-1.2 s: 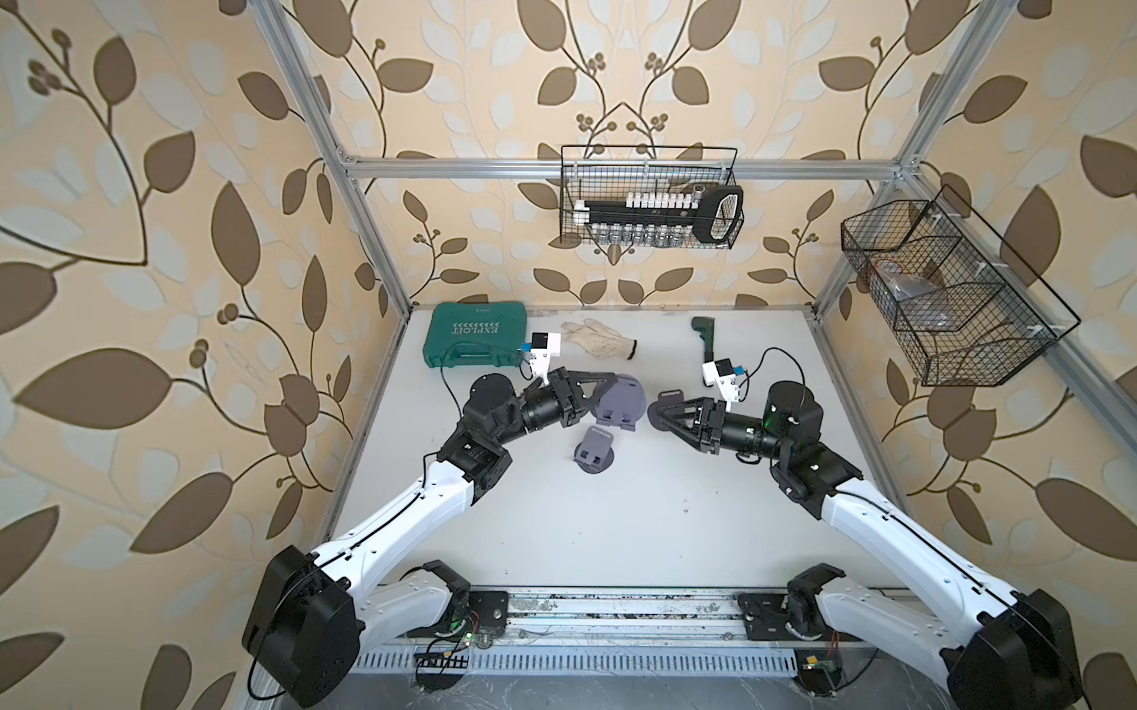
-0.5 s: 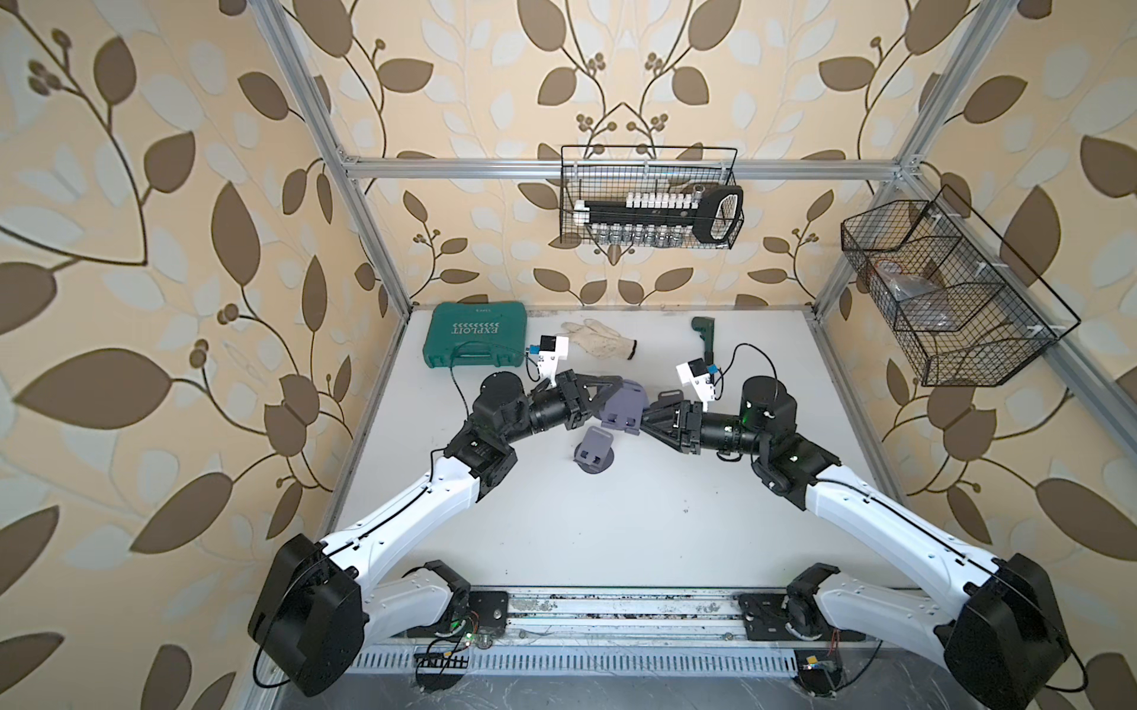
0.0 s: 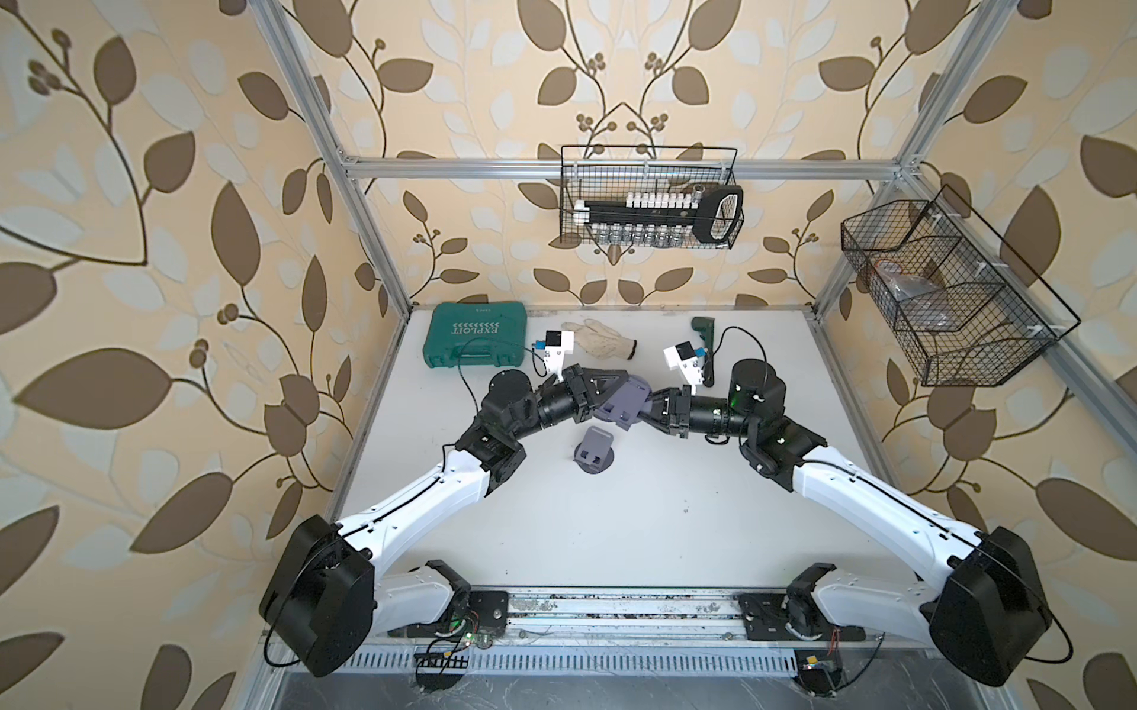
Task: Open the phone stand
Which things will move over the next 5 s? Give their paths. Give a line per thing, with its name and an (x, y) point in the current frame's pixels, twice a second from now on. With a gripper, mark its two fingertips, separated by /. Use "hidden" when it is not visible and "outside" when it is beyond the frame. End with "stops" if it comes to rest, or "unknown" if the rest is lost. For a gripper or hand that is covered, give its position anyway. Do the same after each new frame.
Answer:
purple-gray phone stand: (622, 401) (624, 410) (624, 406) (627, 405) (645, 413) (665, 424) (678, 433) (679, 435) (683, 438) (682, 456) (679, 470)
robot's left gripper: (629, 377)/(629, 376) (630, 384)/(630, 384) (633, 377)/(633, 377) (631, 376)/(631, 376) (651, 379)/(651, 379) (671, 395)/(671, 395) (685, 404)/(686, 406) (701, 412)/(701, 412) (703, 416)/(703, 416) (704, 434)/(704, 435) (700, 458)/(700, 458)
robot's right gripper: (625, 407)/(626, 408) (624, 418)/(624, 419) (625, 418)/(625, 419) (622, 423)/(622, 424) (642, 423)/(641, 424) (664, 435)/(664, 436) (681, 439)/(681, 440) (682, 442)/(682, 443) (700, 429)/(700, 440) (742, 444)/(751, 456) (746, 441)/(755, 452)

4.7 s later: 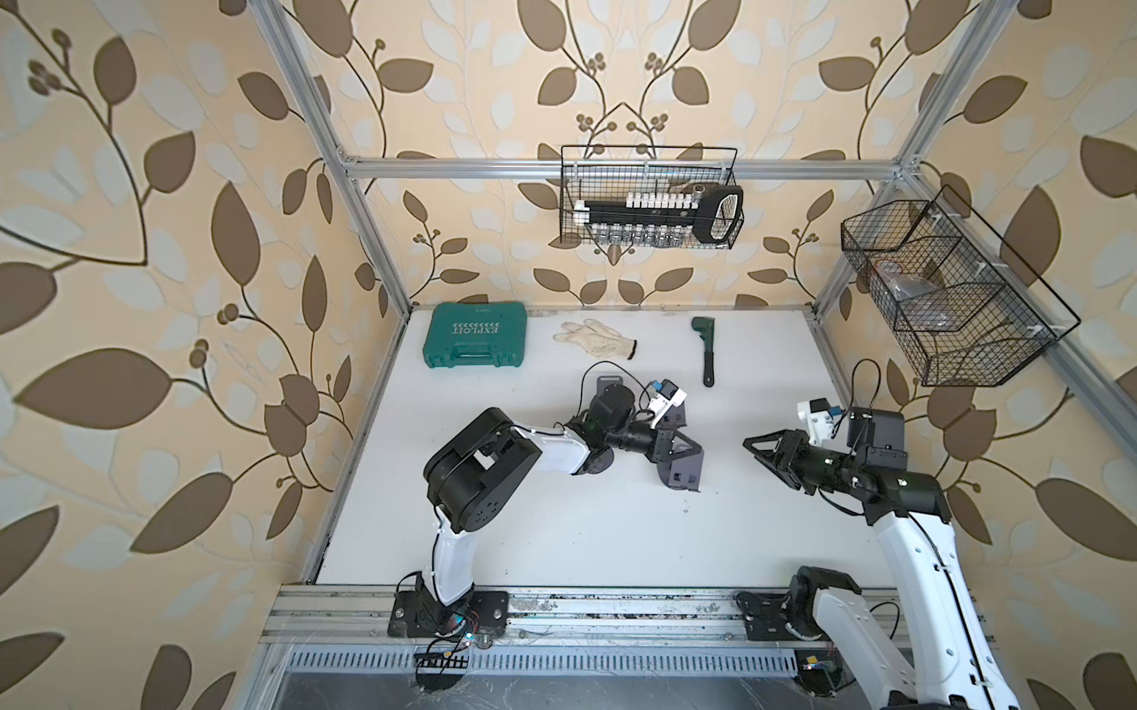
robot's left gripper: (701, 450)/(701, 450) (699, 457)/(701, 460) (691, 447)/(701, 454) (656, 380)/(686, 393) (524, 392)/(565, 396) (481, 415)/(522, 419) (472, 417)/(512, 419) stops
robot's right gripper: (747, 443)/(755, 455) (745, 439)/(754, 450) (744, 440)/(754, 450) (764, 410)/(782, 420) (716, 405)/(763, 399) (753, 402)/(800, 407) (749, 400)/(794, 404) (729, 406)/(771, 405) stops

